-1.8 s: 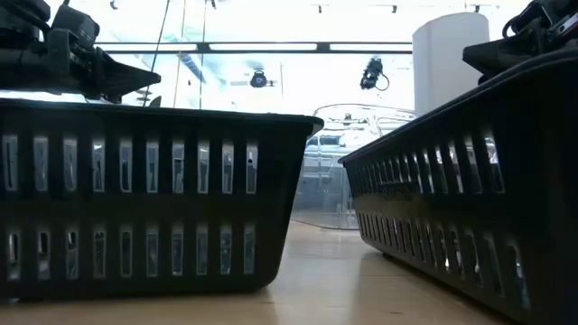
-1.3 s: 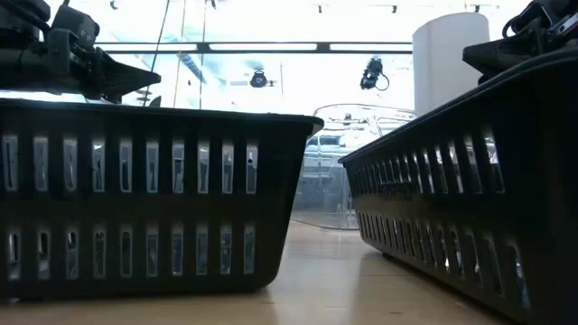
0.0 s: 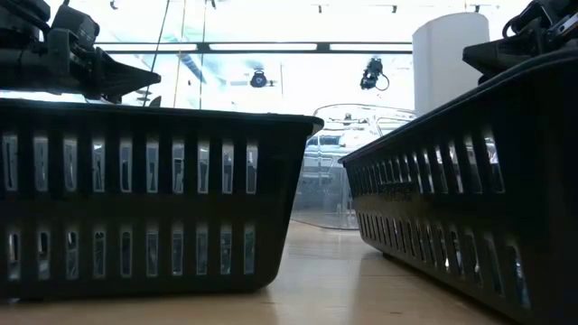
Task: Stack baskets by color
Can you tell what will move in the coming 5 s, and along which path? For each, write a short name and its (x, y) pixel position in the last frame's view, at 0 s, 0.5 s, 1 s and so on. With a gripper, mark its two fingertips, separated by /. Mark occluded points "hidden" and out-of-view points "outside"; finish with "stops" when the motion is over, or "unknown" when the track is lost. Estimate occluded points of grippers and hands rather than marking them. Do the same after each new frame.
clear plastic bin: hidden hidden hidden hidden hidden hidden hidden hidden hidden (544, 105) (501, 65)
robot's right gripper: (464, 52)/(463, 54) (459, 31)/(458, 33) (452, 37)/(451, 39) (487, 92)/(486, 93) (532, 103)/(526, 113) (566, 102)/(552, 115) outside/(573, 149) outside outside (562, 101)/(562, 101) (462, 45)/(462, 45)

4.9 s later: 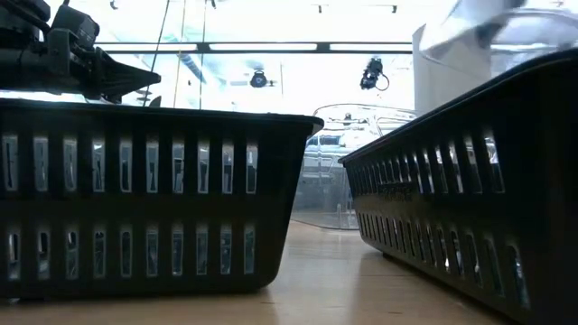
clear plastic bin: (508, 61) (474, 82) (440, 102) (423, 126) (399, 149) (381, 163) (379, 163) (379, 163) (379, 163) (379, 162) (370, 162)
robot's right gripper: (482, 48)/(482, 48) (405, 52)/(405, 52) (390, 79)/(390, 79) (386, 101)/(386, 101) (398, 127)/(398, 127) (408, 150)/(403, 151) (390, 135)/(382, 136) (330, 125)/(326, 131) (312, 144)/(307, 144) (321, 162)/(319, 162) (316, 155)/(316, 155)

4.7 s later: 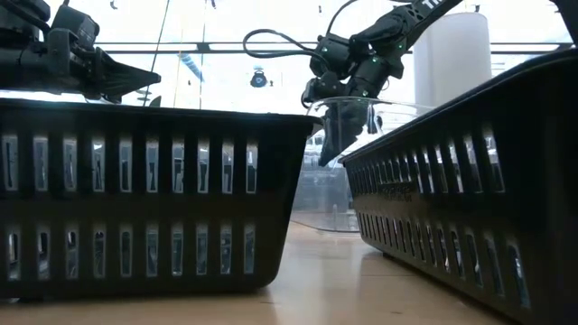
clear plastic bin: (379, 162) (364, 162) (358, 153) (381, 94) (410, 53) (465, 50) (493, 83) (495, 122) (498, 145) (499, 152) (499, 152)
clear plastic bin: (364, 167) (354, 168) (350, 161) (374, 100) (402, 58) (459, 57) (488, 90) (491, 129) (494, 153) (495, 160) (495, 160)
robot's right gripper: (321, 163)/(320, 163) (316, 147)/(316, 147) (322, 111)/(322, 111) (335, 67)/(335, 67) (360, 36)/(360, 36) (389, 8)/(389, 8) (430, 46)/(430, 46) (443, 87)/(443, 87) (437, 126)/(430, 130) (365, 70)/(363, 77) (368, 56)/(366, 66)

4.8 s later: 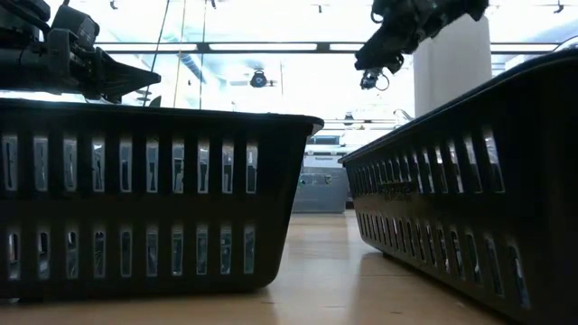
clear plastic bin: (499, 152) (499, 152) (499, 152) (499, 152) (499, 152) (499, 152) (482, 134) (473, 121) stops
clear plastic bin: (495, 160) (495, 160) (495, 160) (495, 160) (495, 160) (495, 160) (480, 148) (469, 139) stops
robot's right gripper: (359, 54)/(356, 65) (390, 56)/(386, 69) (389, 46)/(382, 64) outside (468, 17)/(450, 40) (464, 118)/(458, 123) (423, 118)/(419, 124) (406, 49)/(401, 55) (442, 42)/(436, 49) (467, 56)/(462, 60) (472, 52)/(468, 55)

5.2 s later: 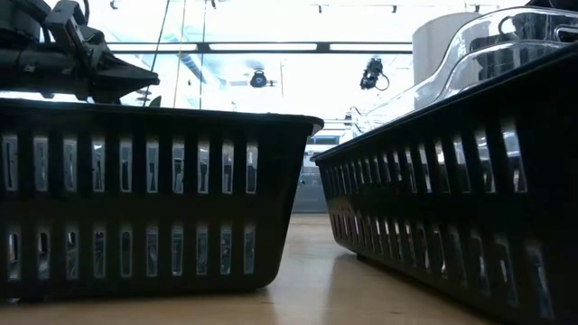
small gray basket: hidden hidden hidden hidden hidden hidden hidden (185, 66) (225, 97) (241, 134) hidden
robot's left gripper: (156, 79)/(156, 78) (150, 78)/(150, 77) (153, 91)/(153, 88) (157, 92)/(155, 83) (186, 128)/(187, 116) (184, 179)/(189, 178) (150, 192)/(150, 192) (150, 86)/(150, 86) (223, 96)/(223, 96) (241, 134)/(241, 134) (233, 149)/(234, 149)

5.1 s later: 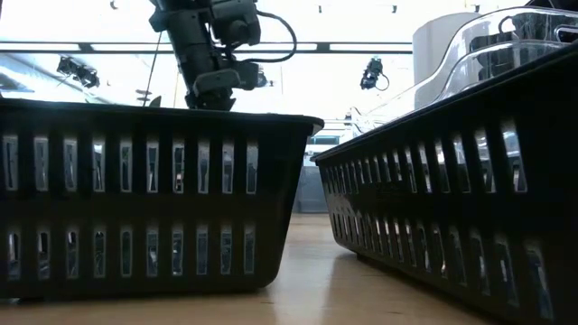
small gray basket: (318, 190) (318, 190) (318, 190) (318, 190) (318, 190) (316, 184) (281, 111) (249, 96) (235, 119) (223, 138) hidden
robot's left gripper: (230, 150)/(231, 150) (237, 133)/(241, 131) (313, 127)/(321, 127) (333, 150)/(340, 150) (319, 184)/(325, 185) (322, 177)/(322, 177) (289, 100)/(289, 100) (255, 92)/(255, 92) (239, 116)/(239, 116) (230, 132)/(230, 132) (228, 134)/(229, 133)

